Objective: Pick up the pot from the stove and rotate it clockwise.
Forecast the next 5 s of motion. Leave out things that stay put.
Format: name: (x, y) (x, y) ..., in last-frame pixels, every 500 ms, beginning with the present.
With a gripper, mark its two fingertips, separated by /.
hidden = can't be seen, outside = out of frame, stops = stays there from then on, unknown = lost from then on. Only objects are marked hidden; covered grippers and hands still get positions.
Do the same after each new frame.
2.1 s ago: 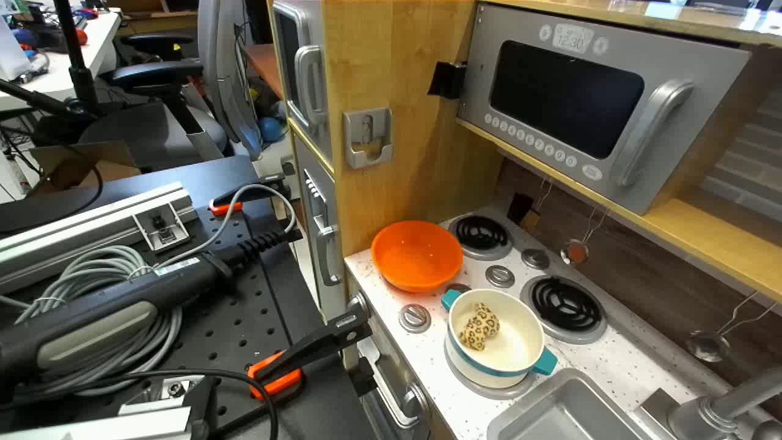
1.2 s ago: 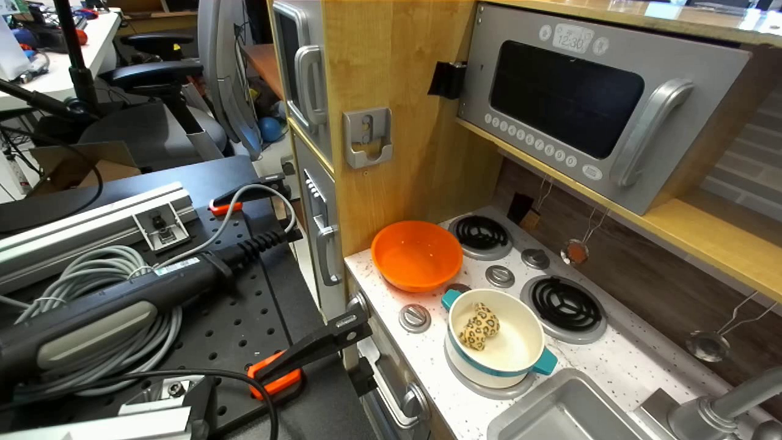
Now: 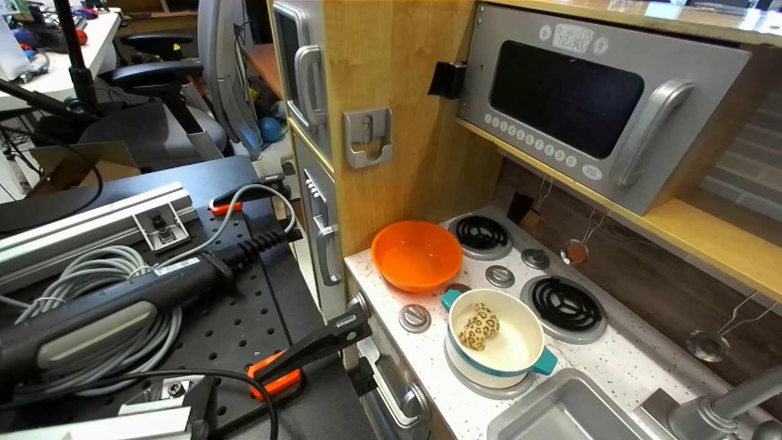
gripper: outside outside outside outside/(278, 5) (364, 76)/(301, 86) (469, 225)/(391, 195) (516, 342)/(447, 288) (527, 361)/(467, 309) (531, 369)/(466, 324) (518, 375)/(450, 343) (524, 359)/(452, 353)

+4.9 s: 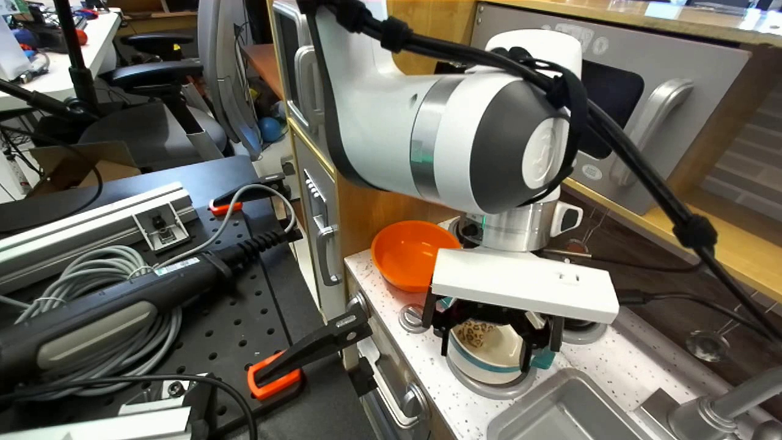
teal and cream pot: (495, 336) (495, 335) (495, 335) (493, 346) (505, 370) (490, 345) (494, 335) (495, 331) stops
leopard-print plush toy: (478, 325) (478, 325) (478, 325) (480, 333) (507, 364) (498, 342) (502, 337) (502, 336) (504, 337) stops
gripper: (519, 366)/(448, 352) (529, 347)/(460, 356) (502, 359)/(437, 371) (477, 377)/(444, 383) (454, 376)/(450, 376) (441, 333)/(437, 332) (456, 309)/(452, 307) (452, 311)/(449, 308) (464, 315)/(453, 303) (484, 316)/(450, 285) (488, 313)/(443, 276)

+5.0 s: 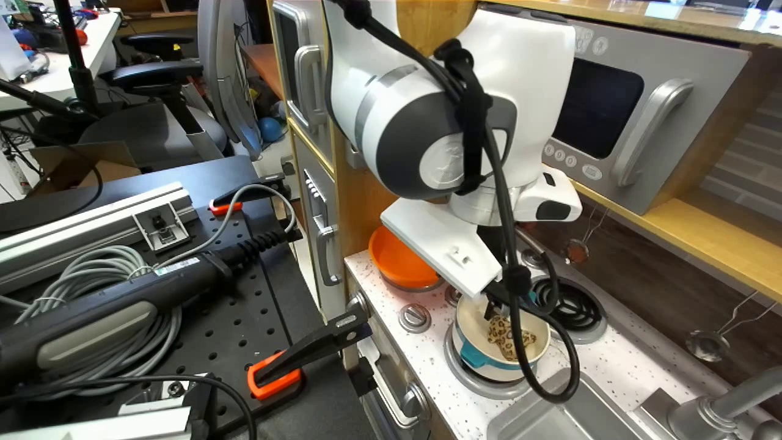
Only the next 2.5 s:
gripper: (488, 313)/(443, 276) (478, 322)/(428, 276) (490, 311)/(425, 257) (528, 224)/(433, 176) (536, 47)/(409, 33) (489, 37)/(371, 16)

